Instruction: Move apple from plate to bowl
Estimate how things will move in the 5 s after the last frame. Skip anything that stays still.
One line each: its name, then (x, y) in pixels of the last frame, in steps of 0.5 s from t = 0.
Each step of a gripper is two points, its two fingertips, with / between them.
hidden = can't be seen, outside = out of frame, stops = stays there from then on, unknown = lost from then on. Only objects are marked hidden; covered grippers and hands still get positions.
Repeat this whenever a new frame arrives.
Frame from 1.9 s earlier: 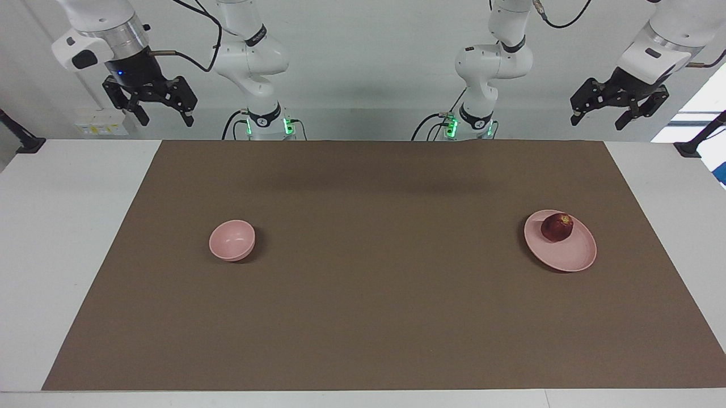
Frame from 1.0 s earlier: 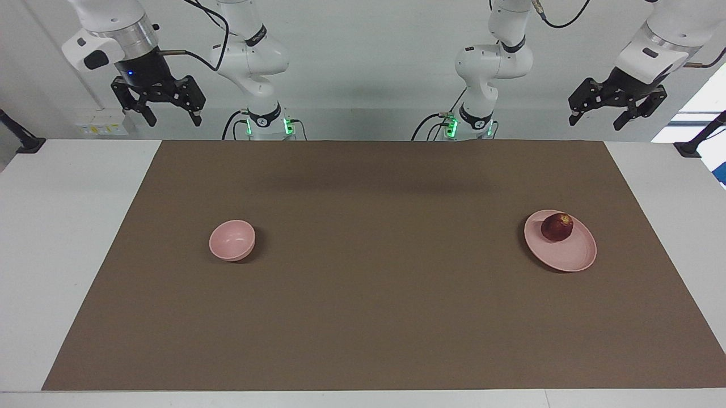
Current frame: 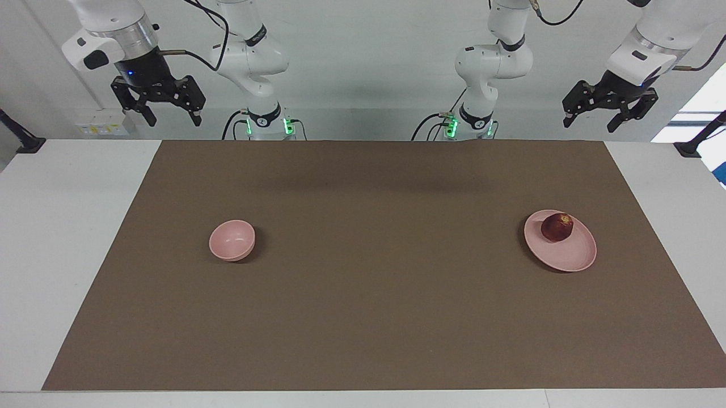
dark red apple: (557, 227) (557, 227) (557, 227) (557, 227) (557, 227) (556, 227) (554, 227) (548, 225) (525, 215) (478, 206) (436, 198)
robot's left gripper: (568, 124)/(609, 128) (564, 138)/(604, 141) (566, 174)/(603, 176) (567, 197)/(601, 199) (555, 218)/(588, 220) (549, 225)/(580, 227) (548, 226)/(570, 227) (543, 227)/(566, 229) (524, 208)/(547, 213) (472, 201)/(492, 207) (430, 192)/(446, 200)
robot's right gripper: (155, 123)/(197, 123) (155, 123)/(197, 123) (155, 123)/(197, 123) (150, 122)/(191, 123) (154, 122)/(196, 123) (155, 122)/(197, 123) (155, 122)/(197, 122) (163, 125)/(204, 124) (199, 132)/(233, 134) (250, 159)/(278, 166) (310, 181)/(329, 199)

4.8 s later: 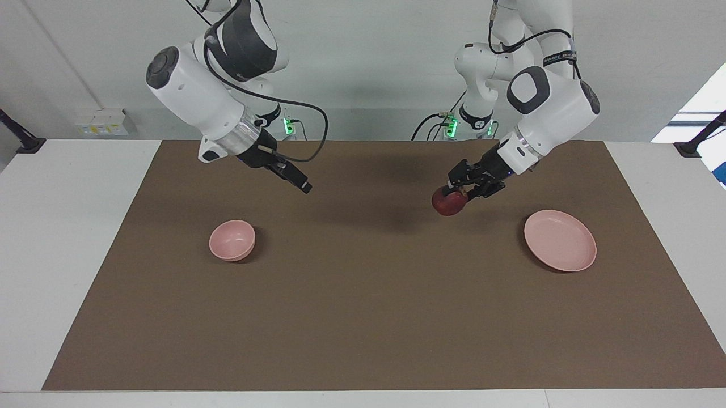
dark red apple: (449, 199) (418, 197) (395, 194) (389, 192) (388, 192) (387, 192) (382, 193) (354, 199) (302, 214) (238, 232) (229, 242)
robot's left gripper: (444, 194)/(461, 201) (411, 188)/(426, 198) (391, 184)/(406, 194) (381, 181)/(397, 192) (381, 181)/(396, 191) (381, 181)/(396, 191) (383, 176)/(403, 191) (391, 183)/(413, 197) (436, 195)/(465, 204) (495, 186)/(532, 191) (538, 148)/(580, 151)
robot's right gripper: (287, 176)/(309, 190) (340, 180)/(354, 201) (364, 181)/(375, 204) (376, 182)/(387, 204) (380, 181)/(391, 202) (381, 185)/(391, 201) (380, 186)/(391, 201) (349, 195)/(363, 209) (291, 212)/(315, 218) (226, 233)/(252, 234) (213, 246)/(239, 246)

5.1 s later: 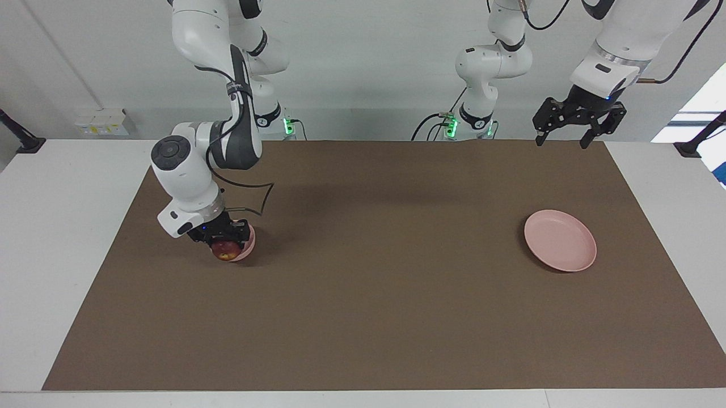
robot's left gripper: (541, 143)/(582, 145) (554, 135)/(595, 138) (555, 134)/(597, 137) (560, 133)/(601, 136) (568, 134)/(609, 135) stops
robot's right gripper: (214, 246)/(241, 246) (218, 246)/(244, 245) (220, 243)/(245, 242) (220, 240)/(246, 240) (223, 240)/(247, 240) (218, 239)/(250, 239) (203, 233)/(239, 233) (179, 174)/(218, 176) (149, 146)/(188, 147) (132, 117)/(175, 117) (136, 118)/(179, 117)

